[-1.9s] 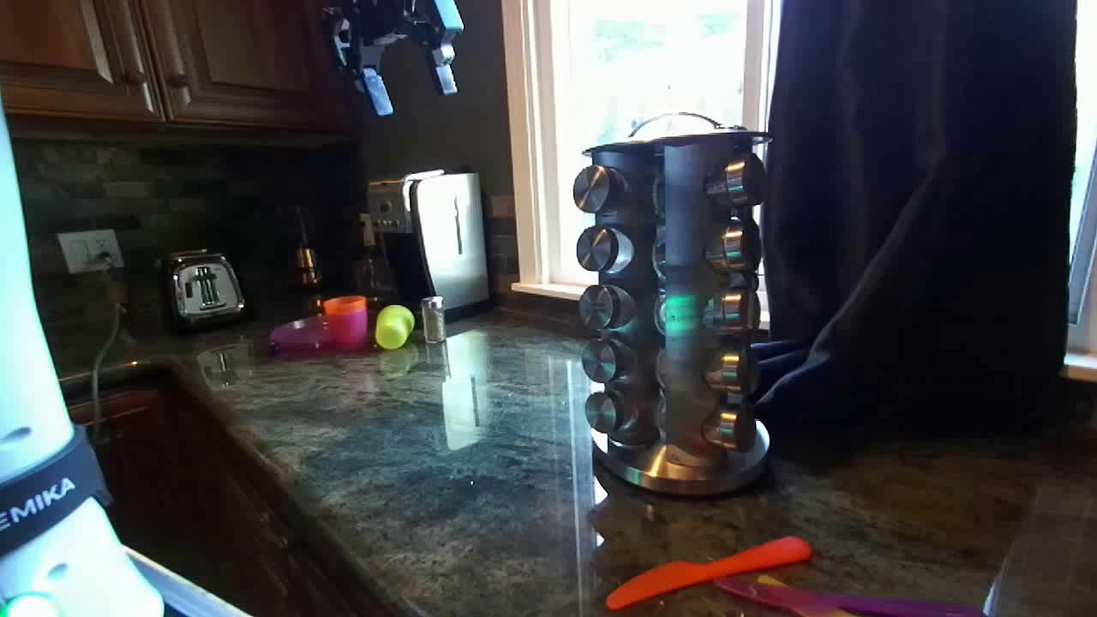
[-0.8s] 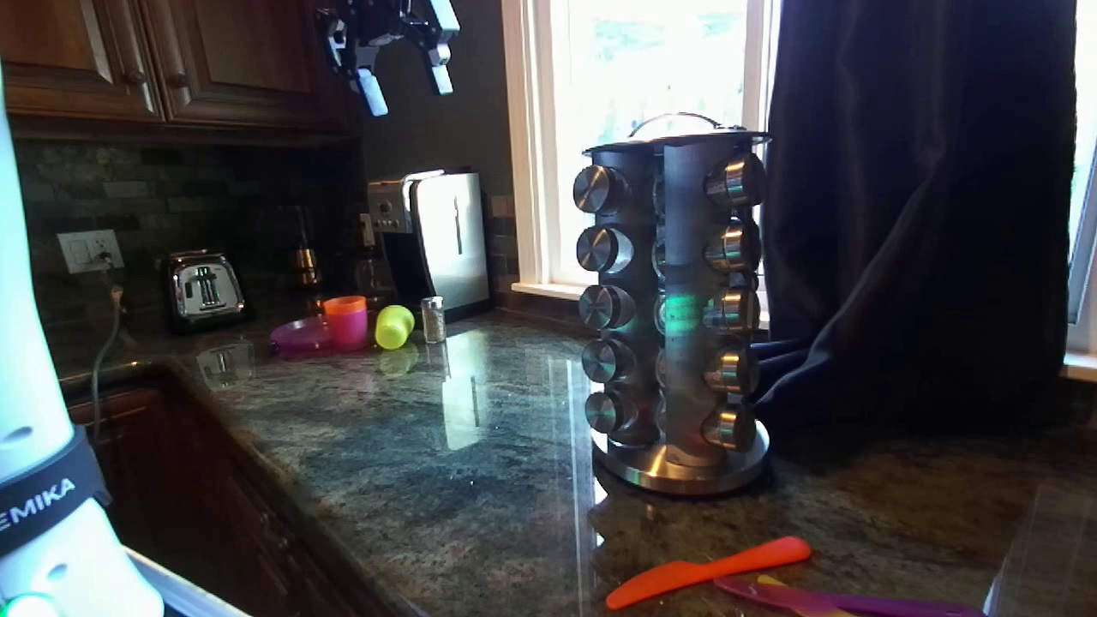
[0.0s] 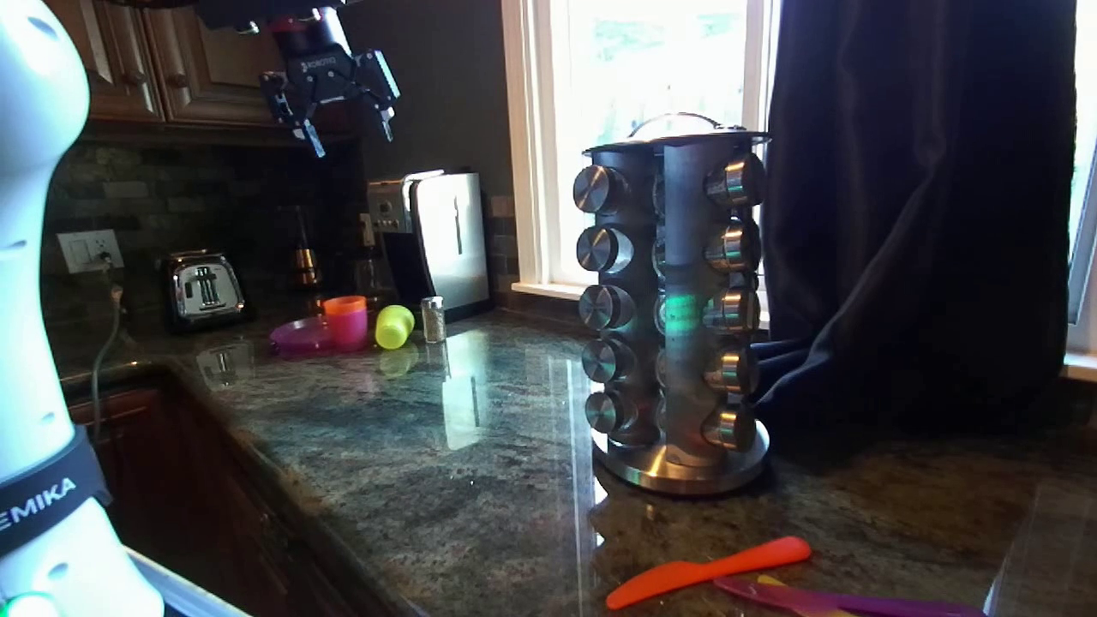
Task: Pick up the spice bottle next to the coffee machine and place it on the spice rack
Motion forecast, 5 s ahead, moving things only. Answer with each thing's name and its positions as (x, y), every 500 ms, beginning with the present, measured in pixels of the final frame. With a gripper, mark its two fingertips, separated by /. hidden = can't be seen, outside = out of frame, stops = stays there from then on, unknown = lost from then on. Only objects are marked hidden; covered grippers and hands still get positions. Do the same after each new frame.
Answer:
gripper: (391, 142)/(328, 156) (410, 172)/(353, 185) (408, 193)/(359, 206) (421, 219)/(377, 233) (423, 220)/(380, 234) (429, 225)/(387, 239) (439, 244)/(401, 258) (448, 262)/(412, 276) (453, 276)/(418, 290) (455, 288)/(419, 300) (454, 295)/(422, 306)

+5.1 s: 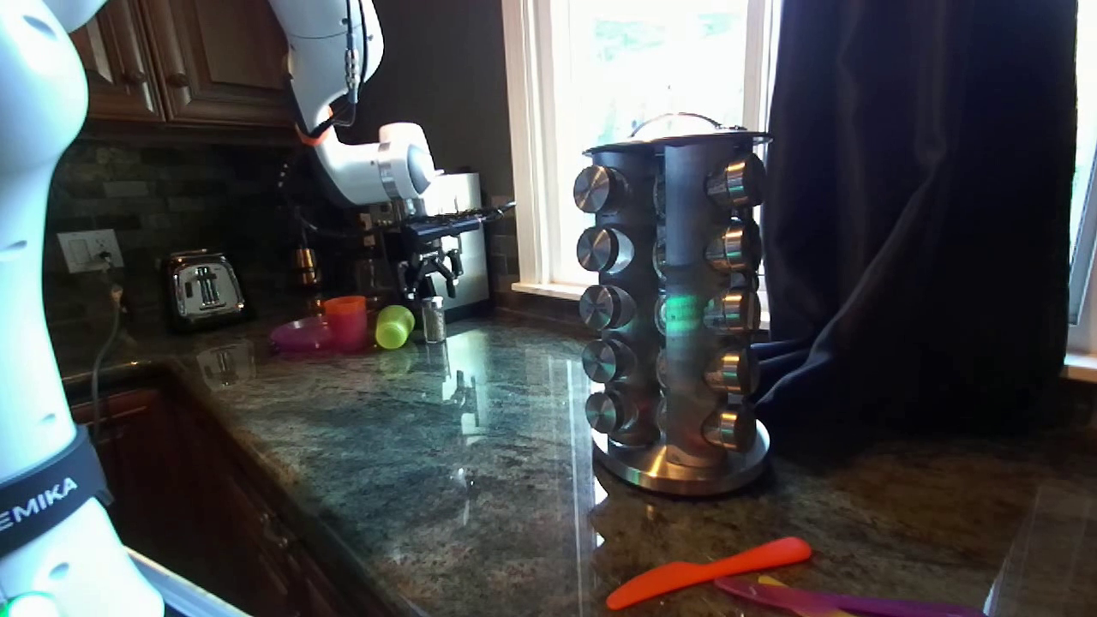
clear spice bottle with metal lid: (434, 319) (435, 319) (452, 309) (469, 301) (482, 300) (496, 299) (516, 303) (540, 313) (561, 325) (581, 336) (597, 344)
gripper: (454, 296)/(422, 308) (447, 304)/(428, 310) (454, 297)/(435, 303) (479, 285)/(461, 293) (494, 278)/(475, 285) (508, 286)/(489, 293) (524, 283)/(505, 291) (542, 302)/(521, 310) (562, 314)/(541, 323) (582, 323)/(561, 331) (600, 334)/(577, 342)

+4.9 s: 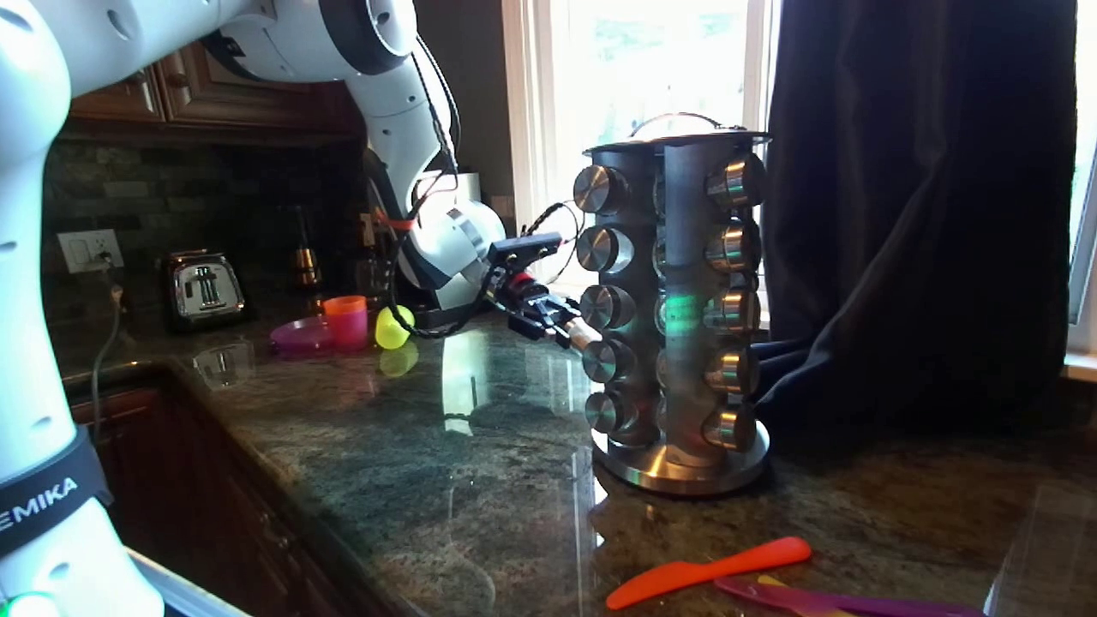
gripper: (595, 331)/(573, 340) (611, 339)/(588, 347) (619, 340)/(596, 348) (625, 346)/(601, 353) (631, 345)/(607, 353) (634, 344)/(610, 352) (634, 344)/(611, 352) (634, 344)/(610, 352) stops

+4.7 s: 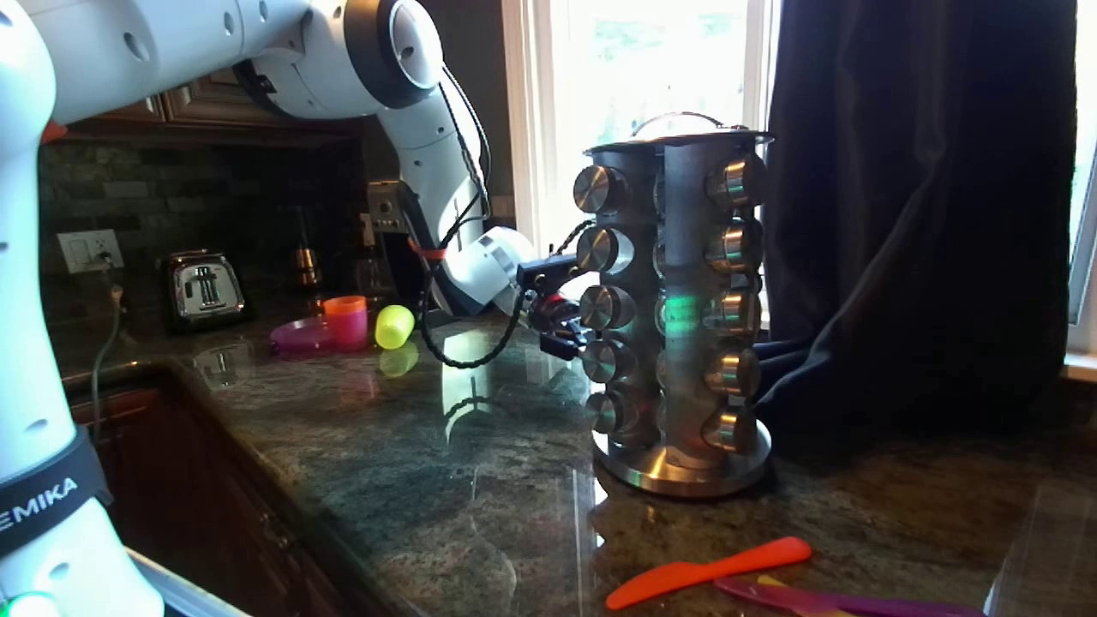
gripper: (633, 346)/(609, 356) (637, 348)/(614, 359) (646, 347)/(623, 357) (656, 352)/(633, 356) (672, 361)/(649, 361) (688, 371)/(662, 369) (690, 385)/(645, 382) (652, 373)/(611, 366) (589, 347)/(545, 330) (525, 330)/(475, 310) (493, 312)/(434, 294)

